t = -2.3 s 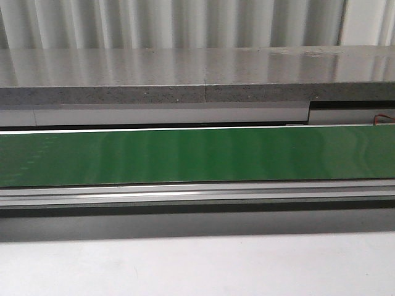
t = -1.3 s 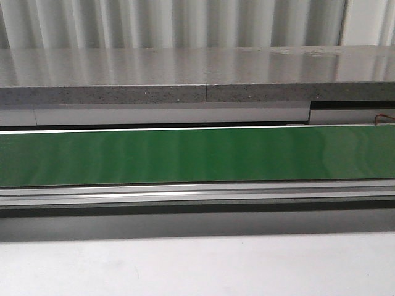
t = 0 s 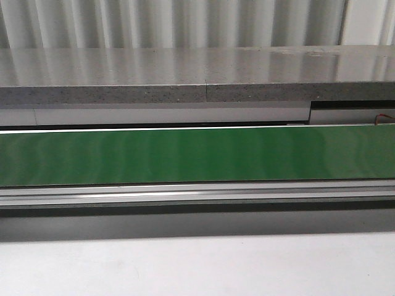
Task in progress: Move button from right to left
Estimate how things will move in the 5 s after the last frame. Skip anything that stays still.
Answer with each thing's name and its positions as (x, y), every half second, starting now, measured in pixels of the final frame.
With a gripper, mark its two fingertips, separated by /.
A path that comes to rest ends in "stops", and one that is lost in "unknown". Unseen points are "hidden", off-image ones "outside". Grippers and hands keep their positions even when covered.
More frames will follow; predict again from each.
yellow push button switch: hidden hidden hidden hidden hidden hidden hidden (370, 121) (357, 136) (336, 137) (314, 137)
robot's right gripper: outside outside outside outside outside outside outside (374, 117)/outside (373, 67)/outside outside outside

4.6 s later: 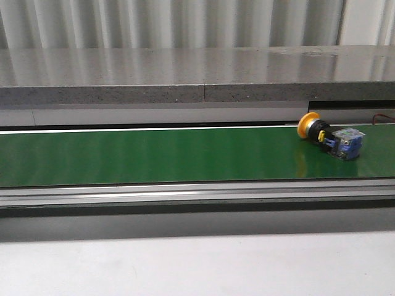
yellow push button switch: (331, 137) (309, 138) (288, 138) (266, 139) (245, 139) (225, 139) (204, 140) (182, 141) (159, 141) (137, 141) (115, 142)
robot's left gripper: outside outside outside outside outside outside outside outside (4, 81)/(58, 57) (98, 128)/(148, 109) (84, 158)/(135, 146)

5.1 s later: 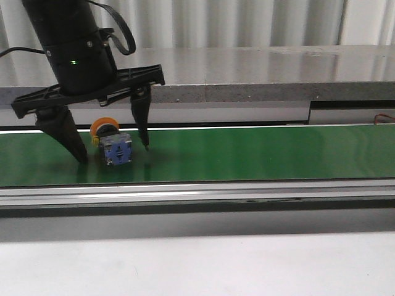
yellow push button switch: (111, 142) (89, 115) (34, 84) hidden hidden hidden hidden hidden hidden hidden hidden
robot's left gripper: (84, 158)/(132, 147) (82, 122)/(109, 120) (8, 83)/(34, 86) outside outside outside outside outside outside outside outside

